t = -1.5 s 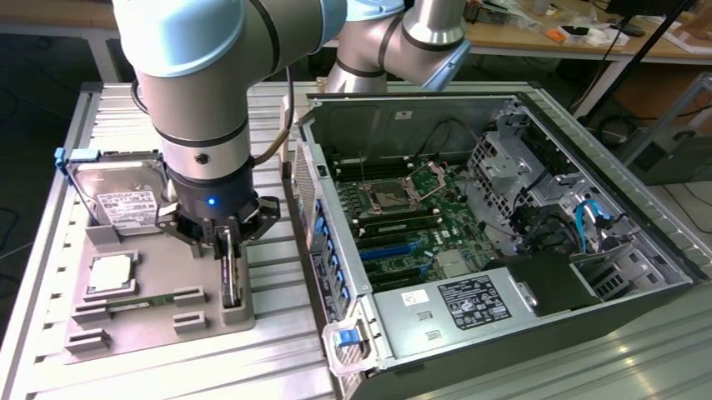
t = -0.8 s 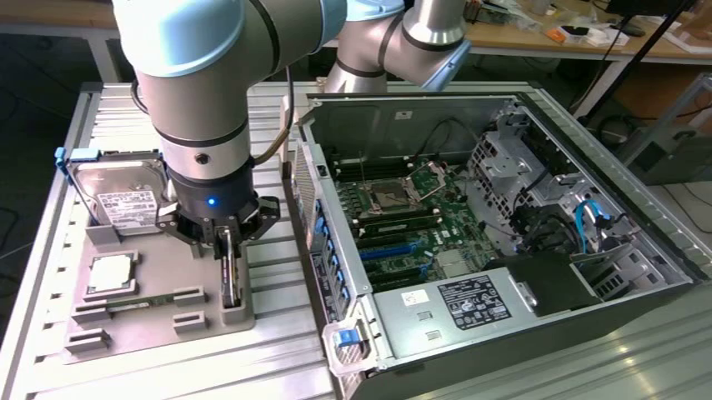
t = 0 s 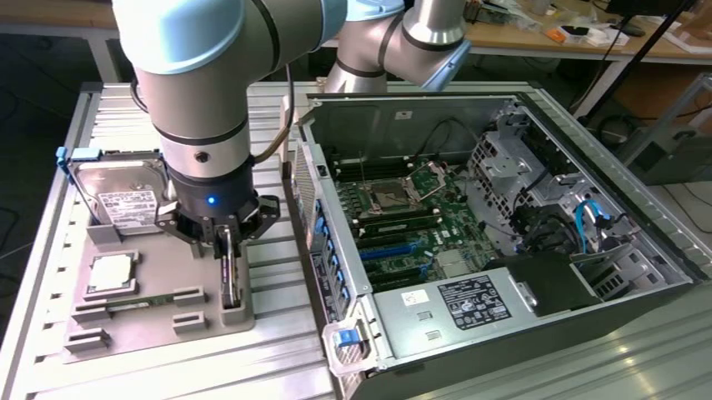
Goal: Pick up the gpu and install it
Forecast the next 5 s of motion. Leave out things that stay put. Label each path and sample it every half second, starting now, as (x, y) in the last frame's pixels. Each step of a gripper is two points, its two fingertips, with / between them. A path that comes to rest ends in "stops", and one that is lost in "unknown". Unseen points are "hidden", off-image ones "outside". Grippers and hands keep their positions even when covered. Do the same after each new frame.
gripper: (234, 252)/(220, 253) (234, 250)/(220, 251) (234, 248)/(220, 249) (234, 246)/(219, 248) (234, 245)/(219, 246) (233, 244)/(219, 245) (233, 243)/(219, 244) stops

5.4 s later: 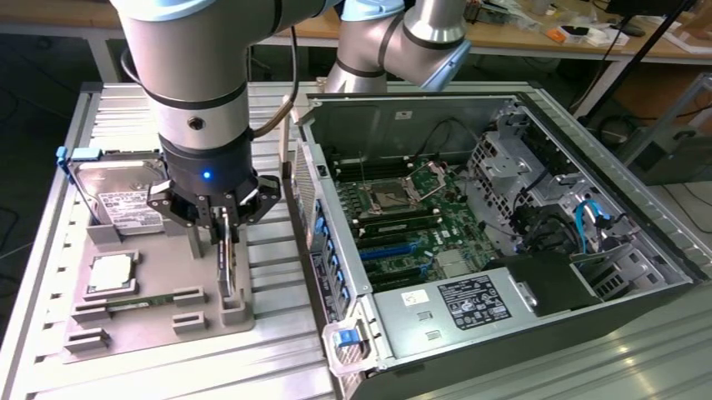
graphics card: (226, 254) (226, 254) (225, 252) (224, 250) (224, 247) (223, 246) (222, 243) (222, 241) stops
gripper: (232, 237)/(217, 238) (232, 237)/(217, 238) (231, 236)/(217, 237) (231, 234)/(216, 235) (230, 231)/(215, 232) (230, 228)/(214, 229) (229, 226)/(214, 227) (229, 224)/(213, 225) stops

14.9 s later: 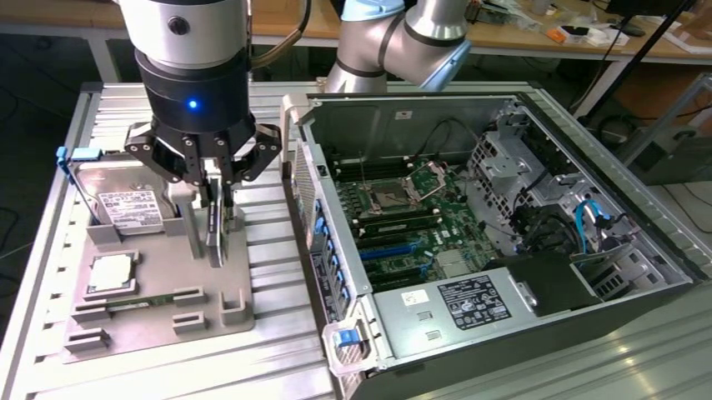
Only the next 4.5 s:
graphics card: (217, 217) (216, 215) (216, 213) (216, 211) (215, 209) (215, 207) (215, 205) (214, 202) stops
gripper: (225, 200)/(209, 201) (225, 199)/(208, 199) (225, 197)/(208, 197) (224, 195)/(208, 196) (224, 193)/(207, 194) (224, 191)/(207, 192) (223, 189)/(206, 190) (223, 187)/(206, 187) stops

